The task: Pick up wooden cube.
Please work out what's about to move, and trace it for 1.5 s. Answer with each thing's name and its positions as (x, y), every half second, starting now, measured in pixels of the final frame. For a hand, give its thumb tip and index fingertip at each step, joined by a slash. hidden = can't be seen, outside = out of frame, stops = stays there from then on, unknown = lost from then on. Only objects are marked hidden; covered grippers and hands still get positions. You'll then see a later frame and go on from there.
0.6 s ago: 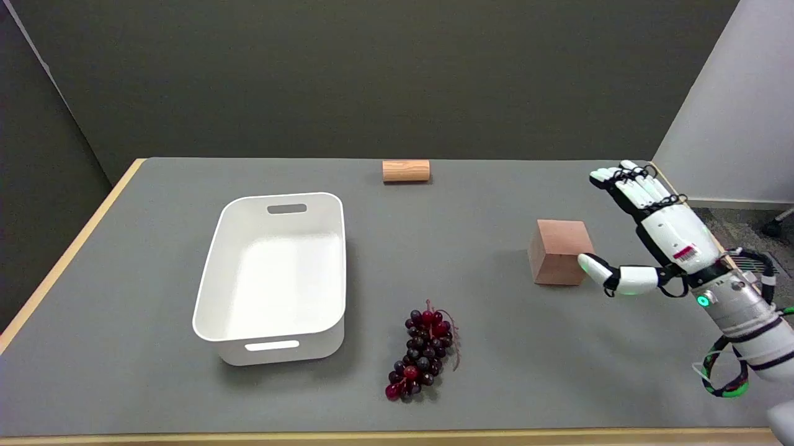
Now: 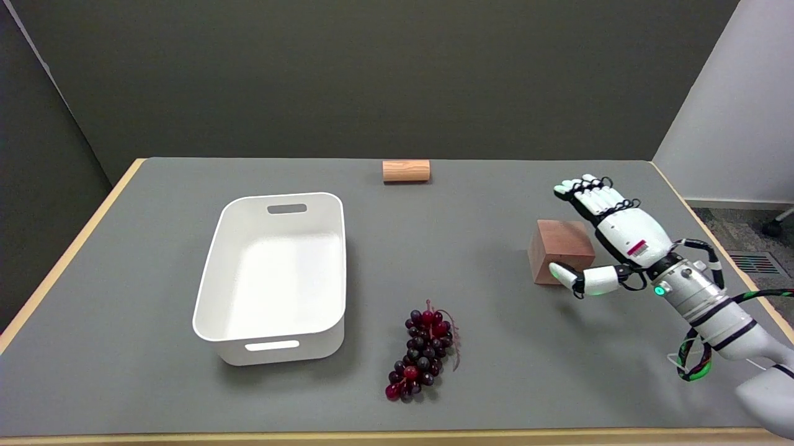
robot hand: (551, 266)/(556, 191) (546, 271)/(548, 202) (542, 276)/(540, 213) (530, 289)/(531, 223)

